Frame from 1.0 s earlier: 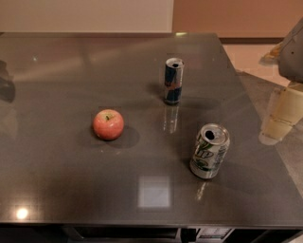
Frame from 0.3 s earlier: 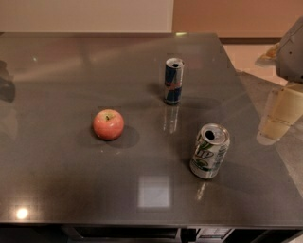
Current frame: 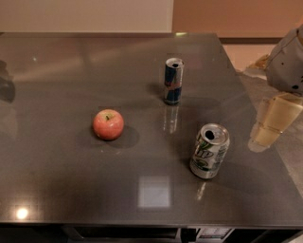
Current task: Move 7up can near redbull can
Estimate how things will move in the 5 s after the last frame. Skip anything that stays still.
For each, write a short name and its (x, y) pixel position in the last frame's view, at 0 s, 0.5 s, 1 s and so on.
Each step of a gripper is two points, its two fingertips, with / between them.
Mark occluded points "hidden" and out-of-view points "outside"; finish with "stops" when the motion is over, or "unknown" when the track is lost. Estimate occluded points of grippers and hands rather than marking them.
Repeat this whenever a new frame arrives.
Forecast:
silver and green 7up can: (209, 151) (209, 151) (209, 151) (209, 150) (206, 147) (204, 143) (201, 131) (195, 112) (192, 95) (192, 92) (192, 89)
robot gripper: (255, 148)/(245, 72) (241, 163)/(228, 86) (232, 171)/(217, 94) (226, 173)/(210, 101) (219, 164)/(206, 109) (212, 154)/(202, 117) (205, 139)/(197, 110) (197, 117)/(195, 90) (191, 99)/(195, 75) (190, 95)/(195, 72) (190, 91)/(195, 70)

